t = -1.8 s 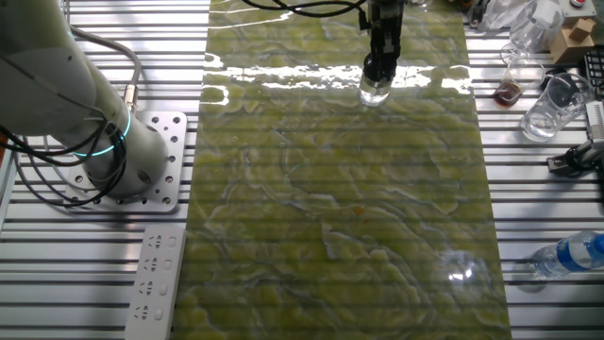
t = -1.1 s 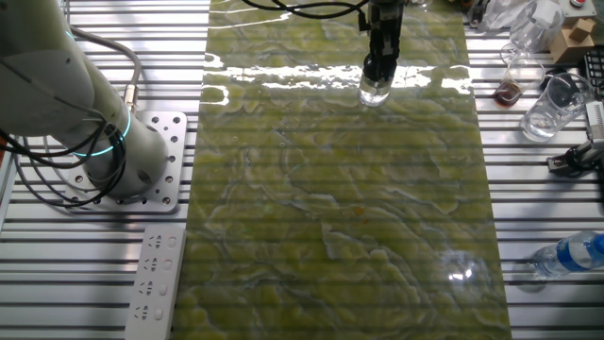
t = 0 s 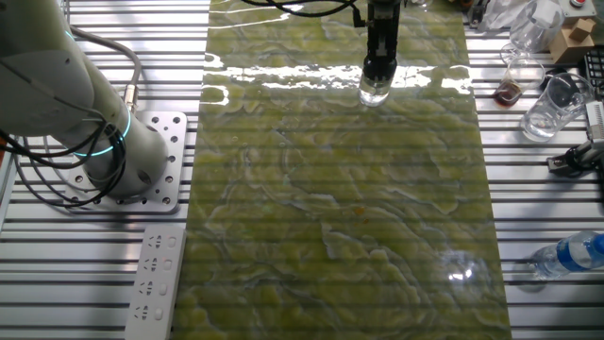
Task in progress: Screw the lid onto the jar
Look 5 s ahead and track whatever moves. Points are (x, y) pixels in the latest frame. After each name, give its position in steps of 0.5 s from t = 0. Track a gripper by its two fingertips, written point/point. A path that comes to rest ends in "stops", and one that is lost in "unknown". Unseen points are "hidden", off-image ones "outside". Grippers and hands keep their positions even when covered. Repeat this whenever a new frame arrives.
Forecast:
gripper: (382, 55)/(380, 80) (384, 55)/(378, 80) (382, 55)/(379, 79) (382, 55)/(378, 79) (382, 57)/(376, 81) (380, 54)/(378, 83) (375, 48)/(382, 85) (373, 52)/(383, 85) (370, 55)/(384, 83) (367, 57)/(387, 81) (365, 59)/(389, 79)

